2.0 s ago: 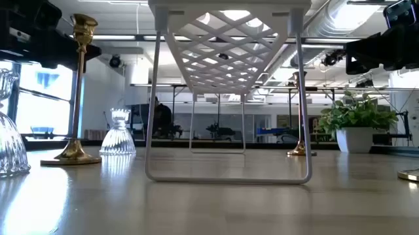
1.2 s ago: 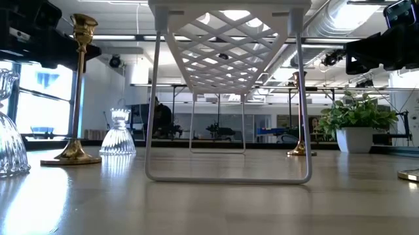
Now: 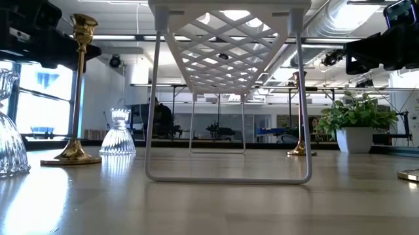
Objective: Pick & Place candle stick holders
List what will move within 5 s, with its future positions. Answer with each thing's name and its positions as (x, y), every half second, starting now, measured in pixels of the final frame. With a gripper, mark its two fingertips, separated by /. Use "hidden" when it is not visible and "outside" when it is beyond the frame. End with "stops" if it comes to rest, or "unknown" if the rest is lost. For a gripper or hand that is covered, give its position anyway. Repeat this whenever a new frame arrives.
robot's right gripper: (343, 50)/(343, 50) (343, 50)/(343, 50) (343, 50)/(343, 50) (338, 37)/(338, 37) (328, 53)/(326, 55) (322, 66)/(321, 76) (318, 96)/(322, 101) (312, 100)/(320, 105) (306, 105)/(315, 108) (301, 107)/(310, 108) (295, 110)/(306, 112)

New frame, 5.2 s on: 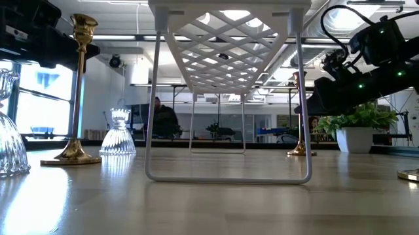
brass candlestick holder: (301, 117) (301, 117) (301, 117) (300, 112) (298, 92) (280, 55) (237, 12) (217, 24) (209, 43) (207, 49) (207, 50)
robot's right gripper: (294, 111)/(304, 114) (292, 119)/(299, 119) (295, 122)/(295, 122) (291, 113)/(291, 113) (288, 96)/(288, 96) (277, 46)/(277, 46) (232, 5)/(232, 5) (209, 26)/(209, 27) (202, 44)/(202, 44) (202, 48)/(202, 48) (202, 49)/(202, 49)

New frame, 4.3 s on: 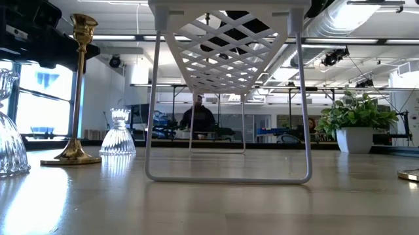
robot's left gripper: (97, 53)/(97, 53) (97, 53)/(97, 53) (97, 53)/(97, 53) (97, 53)/(97, 53) (97, 53)/(97, 53) (97, 53)/(97, 53) (97, 53)/(97, 53) (97, 53)/(97, 53) (97, 53)/(97, 53) (97, 53)/(97, 53) (100, 64)/(100, 64)
robot's right gripper: (201, 48)/(202, 48) (202, 49)/(202, 49) (201, 50)/(201, 51) (197, 53)/(198, 54) (195, 48)/(197, 51) (192, 44)/(199, 51) (192, 29)/(202, 39) (204, 19)/(213, 29) outside/(220, 10) outside/(222, 8) outside/(221, 8)

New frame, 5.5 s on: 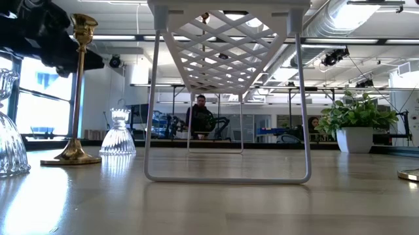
robot's left gripper: (103, 64)/(101, 59) (100, 77)/(98, 71) (103, 85)/(96, 81) (106, 91)/(100, 88) (105, 105)/(103, 103) (110, 104)/(108, 103) (113, 105)/(113, 106) (113, 105)/(114, 106) (115, 110)/(116, 108) (118, 107)/(119, 104) (121, 105)/(121, 104)

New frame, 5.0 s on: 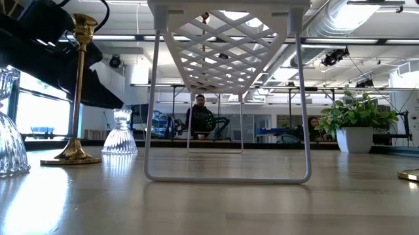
ribbed glass candle holder: (120, 133) (122, 133) (122, 133) (122, 133) (122, 132) (122, 131) (126, 125) (121, 111) (122, 79) (123, 44) (127, 18)
robot's left gripper: (121, 106)/(121, 105) (128, 113)/(129, 113) (131, 116)/(133, 119) (130, 116)/(132, 120) (129, 118)/(130, 121) (129, 118)/(130, 120) (132, 113)/(134, 115) (130, 98)/(131, 99) (129, 63)/(129, 61) (129, 32)/(128, 27) outside
robot's right gripper: outside/(224, 9) outside/(225, 10) outside/(225, 10) outside/(225, 10) outside/(225, 10) outside/(225, 9) outside/(230, 15) outside/(234, 0) outside outside outside

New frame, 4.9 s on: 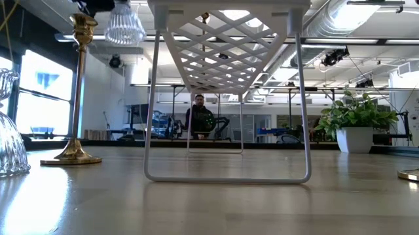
ribbed glass candle holder: (124, 20) (138, 10) (149, 4) hidden hidden hidden hidden hidden hidden hidden hidden
robot's left gripper: (129, 1)/outside outside outside outside outside outside stops
robot's right gripper: outside/(232, 4) outside outside outside outside outside outside outside outside outside outside

